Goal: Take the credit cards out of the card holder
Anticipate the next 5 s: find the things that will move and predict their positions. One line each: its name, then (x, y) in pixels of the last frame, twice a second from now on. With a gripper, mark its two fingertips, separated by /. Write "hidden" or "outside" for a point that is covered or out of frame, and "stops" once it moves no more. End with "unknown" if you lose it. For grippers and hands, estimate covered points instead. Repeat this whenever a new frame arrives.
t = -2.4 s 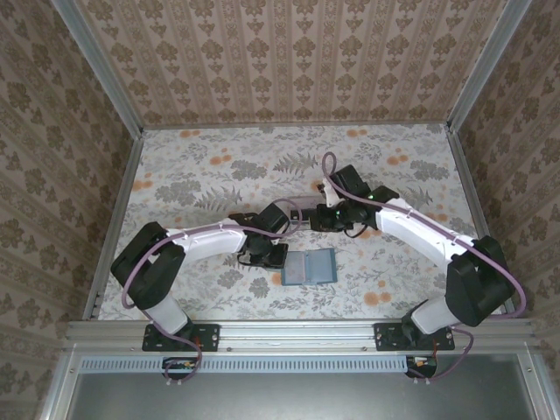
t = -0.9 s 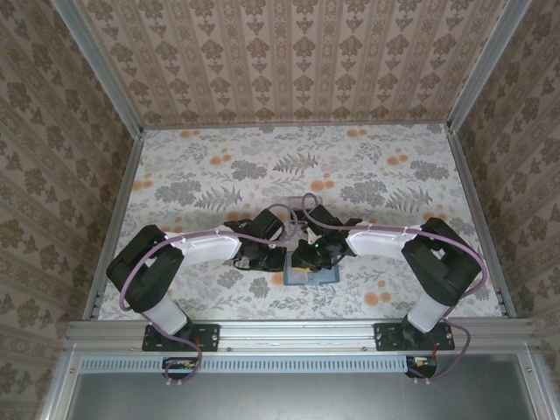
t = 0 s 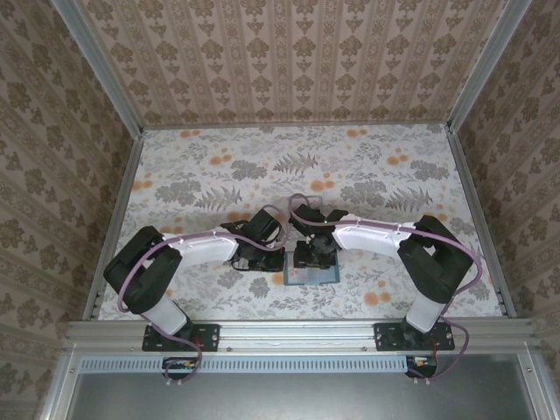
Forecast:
robot's right gripper: (300, 266)/(313, 267) (306, 267)/(322, 267) (287, 262)/(295, 262) (286, 263)/(293, 264) (291, 267)/(298, 268) (292, 266)/(308, 268) (302, 266)/(319, 267) (312, 267)/(326, 267) (321, 269)/(338, 268) (321, 264)/(338, 263) (312, 260)/(319, 261)

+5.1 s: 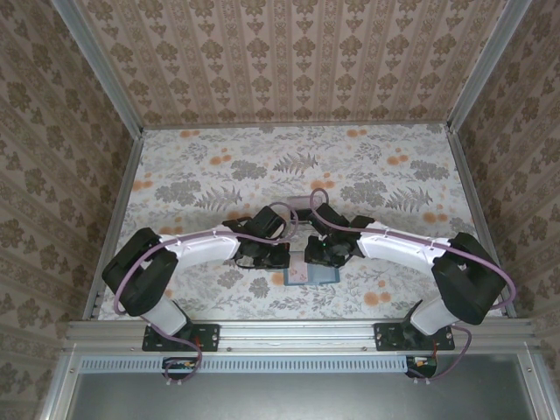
pink patterned credit card: (298, 267) (298, 267) (298, 267) (303, 267) (304, 267) (304, 267) (304, 267) (303, 267) (304, 267) (305, 266) (311, 266)

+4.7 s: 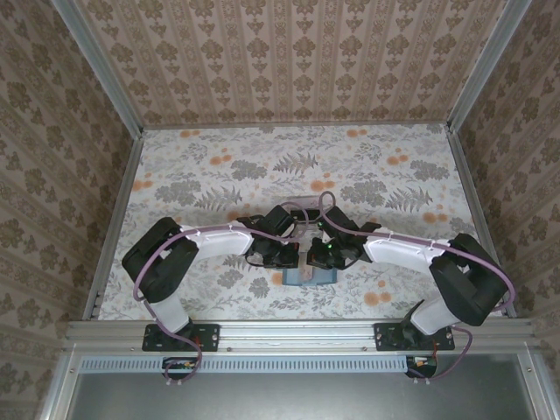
pink patterned credit card: (306, 266) (314, 265) (320, 259) (324, 242) (328, 221) (327, 205) (319, 200) (312, 201) (307, 202) stops
robot's left gripper: (295, 266)/(295, 266) (294, 267)/(294, 267) (292, 267)/(292, 267) (287, 255)/(287, 255) (273, 252)/(273, 252) (260, 251)/(261, 251) (254, 252)/(255, 252) (251, 253)/(252, 252) (248, 255)/(249, 255) (248, 255)/(249, 255) (237, 248)/(249, 246)
robot's right gripper: (309, 262)/(310, 263) (317, 260)/(318, 261) (319, 255)/(319, 255) (324, 239)/(324, 239) (327, 214)/(327, 214) (323, 200)/(323, 200) (317, 194)/(317, 193) (306, 197)/(306, 197) (304, 204)/(305, 202) (307, 202)/(307, 198) (315, 208)/(319, 188)

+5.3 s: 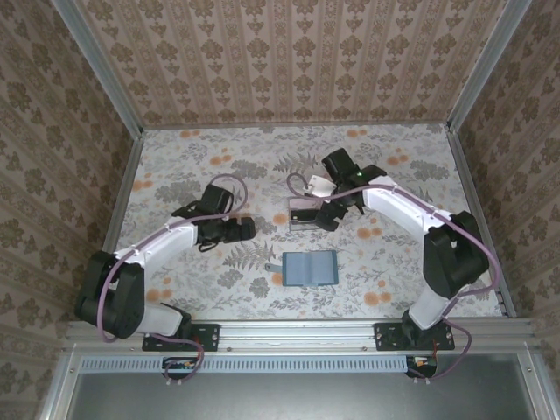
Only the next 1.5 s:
robot's left gripper: (220, 237)/(249, 232) (176, 220)/(207, 215) (159, 220)/(189, 215) (165, 202)/(195, 200)
robot's right gripper: (323, 220)/(335, 193) (352, 213)/(380, 199) (375, 198)/(406, 197) (376, 193)/(407, 194)

